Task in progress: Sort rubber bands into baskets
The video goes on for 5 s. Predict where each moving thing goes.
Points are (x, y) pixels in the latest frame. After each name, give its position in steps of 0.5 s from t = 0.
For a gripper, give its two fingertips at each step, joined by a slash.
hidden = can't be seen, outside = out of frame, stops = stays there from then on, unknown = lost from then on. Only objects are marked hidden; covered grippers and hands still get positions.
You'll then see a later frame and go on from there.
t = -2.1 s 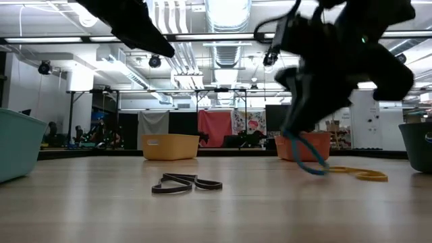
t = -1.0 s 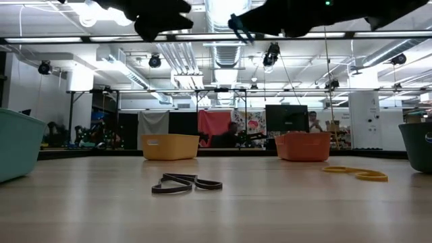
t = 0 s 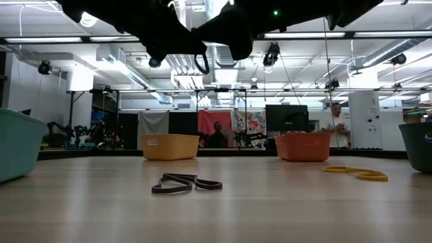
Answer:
blue rubber band: (200, 52) (199, 51) (191, 54) (184, 76) (169, 113) (172, 126) (175, 128) hidden hidden hidden hidden
robot's left gripper: (205, 48)/(205, 47) (204, 48)/(204, 48) (199, 55)/(199, 55) (190, 76)/(190, 76) (174, 114)/(174, 114) (174, 127)/(174, 127) (174, 126)/(177, 125) (175, 110)/(179, 108) (175, 86)/(178, 82) (180, 49)/(181, 42) (176, 40)/(176, 29)
robot's right gripper: (194, 36)/(194, 36) (201, 38)/(203, 38) (210, 41)/(217, 46) (227, 44)/(233, 50) (227, 46)/(234, 52) (227, 47)/(234, 53) (226, 47)/(234, 54) (228, 52)/(236, 59) (238, 66)/(246, 71) (274, 92)/(276, 102) (266, 106)/(264, 113)

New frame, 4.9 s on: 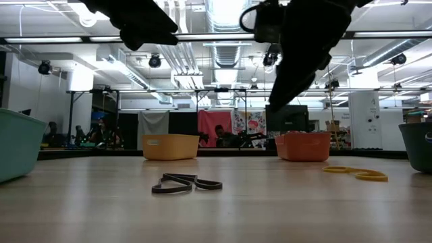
black rubber band: (187, 183) (187, 183) (187, 183) (187, 183) (189, 183) (196, 164) (243, 85) (334, 55) hidden hidden hidden
robot's left gripper: (177, 40)/(176, 29) (171, 38)/(169, 26) (169, 43)/(169, 33) (169, 45)/(169, 35) (168, 47)/(168, 38) (168, 47)/(168, 38) (167, 48)/(168, 38) (168, 46)/(168, 37) (169, 47)/(170, 40) stops
robot's right gripper: (273, 104)/(272, 111) (239, 113)/(237, 118) (222, 152)/(222, 151) (180, 177)/(184, 169) (177, 192)/(179, 187) (182, 168)/(182, 168) (231, 76)/(231, 76) (345, 56)/(345, 56) (416, 71)/(416, 71) outside outside

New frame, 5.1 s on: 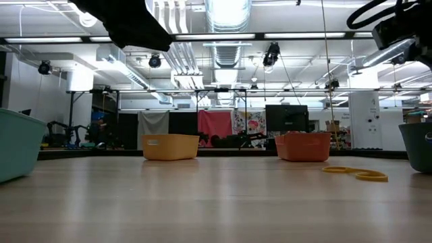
yellow rubber band: (355, 173) (355, 173) (355, 173) (355, 173) (355, 173) (355, 173) (356, 173) (327, 149) (266, 117) (211, 86) (213, 86)
robot's left gripper: (169, 48)/(171, 42) (169, 48)/(171, 42) (169, 48)/(171, 42) (171, 48)/(173, 42) (174, 53)/(176, 48) (174, 52)/(176, 47) (175, 51)/(177, 46) (178, 52)/(180, 47) (202, 46)/(202, 38) (207, 50)/(201, 40) (210, 52)/(207, 43)
robot's right gripper: outside outside (371, 91)/(368, 93) (337, 118)/(335, 118) (326, 147)/(326, 145) (326, 168)/(328, 165) (334, 180)/(334, 179) (298, 131)/(298, 131) (239, 55)/(239, 55) (216, 28)/(216, 28) (214, 32)/(214, 32)

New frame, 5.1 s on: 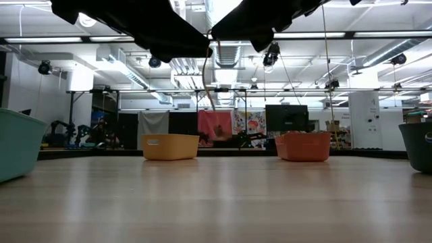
yellow rubber band: (216, 88) (225, 82) (198, 80) (141, 56) hidden hidden hidden hidden hidden hidden hidden
robot's left gripper: (210, 52)/(207, 44) (206, 53)/(206, 53) (198, 42)/(198, 42) (142, 11)/(142, 11) outside outside outside outside outside (1, 127)/outside outside
robot's right gripper: (213, 34)/(213, 34) (212, 38)/(212, 38) (215, 37)/(215, 46) (217, 36)/(217, 49) (217, 36)/(217, 49) (217, 36)/(217, 49) (217, 37)/(217, 50) (217, 37)/(217, 50) (217, 38)/(217, 50) (218, 39)/(217, 51) (214, 38)/(212, 43)

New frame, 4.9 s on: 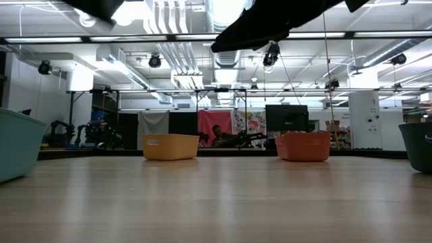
robot's left gripper: (102, 34)/(77, 21) (147, 26)/(139, 22) (106, 20)/(100, 16) (108, 47)/(104, 44) (114, 66)/(112, 63) (115, 70)/(113, 68) (115, 73)/(114, 72) (116, 76)/(115, 75) (116, 79)/(115, 78) stops
robot's right gripper: (218, 42)/(214, 48) (244, 25)/(237, 33) (294, 25)/(286, 34) (341, 18)/(328, 28) (345, 16)/(335, 25) outside/(348, 5) (374, 2)/(354, 10) (370, 22)/(350, 29) (368, 21)/(349, 40) stops

